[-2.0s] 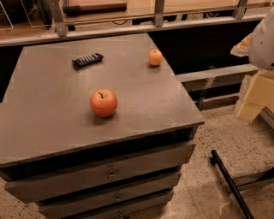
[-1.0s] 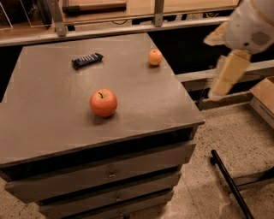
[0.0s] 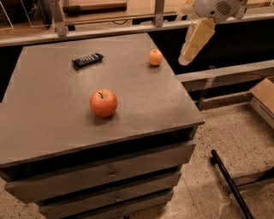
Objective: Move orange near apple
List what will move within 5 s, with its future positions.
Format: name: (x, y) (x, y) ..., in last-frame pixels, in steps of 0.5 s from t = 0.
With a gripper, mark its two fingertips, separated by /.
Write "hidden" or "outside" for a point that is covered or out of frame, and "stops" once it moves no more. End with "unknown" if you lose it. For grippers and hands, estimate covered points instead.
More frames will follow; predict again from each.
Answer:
small orange: (155, 57) (155, 57) (155, 57) (155, 57) (155, 57) (155, 57) (155, 57) (155, 58) (153, 57) (151, 53) (149, 60)
robot gripper with yellow fingers: (182, 62)/(178, 11) (174, 65)/(177, 15) (164, 65)/(177, 20) (157, 62)/(178, 24) (153, 62)/(176, 28) (149, 65)/(172, 34) (147, 67)/(167, 41) (148, 63)/(158, 47) (147, 60)/(154, 48) (145, 56)/(152, 43) (143, 65)/(149, 50)

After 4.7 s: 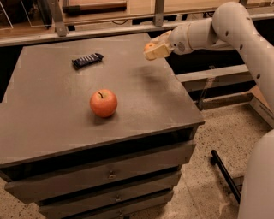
small orange: (151, 51) (148, 64) (145, 78) (143, 87) (142, 88) (141, 90) (138, 92) (134, 94) (126, 96) (121, 98) (122, 99)
robot gripper with yellow fingers: (145, 55)/(151, 42) (142, 69)/(147, 54) (140, 83)/(143, 67) (138, 94)/(140, 77) (137, 95)/(139, 77) (136, 98)/(137, 79) (133, 100)/(134, 81) (129, 102)/(130, 83) (122, 105)/(122, 85) (117, 107)/(116, 87) (118, 107)/(117, 88)

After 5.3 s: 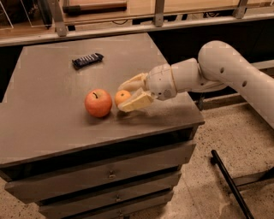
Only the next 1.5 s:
robot gripper with yellow fingers: (119, 108)/(119, 89) (118, 107)/(118, 88) (116, 105)/(117, 86) (122, 118)/(123, 74)

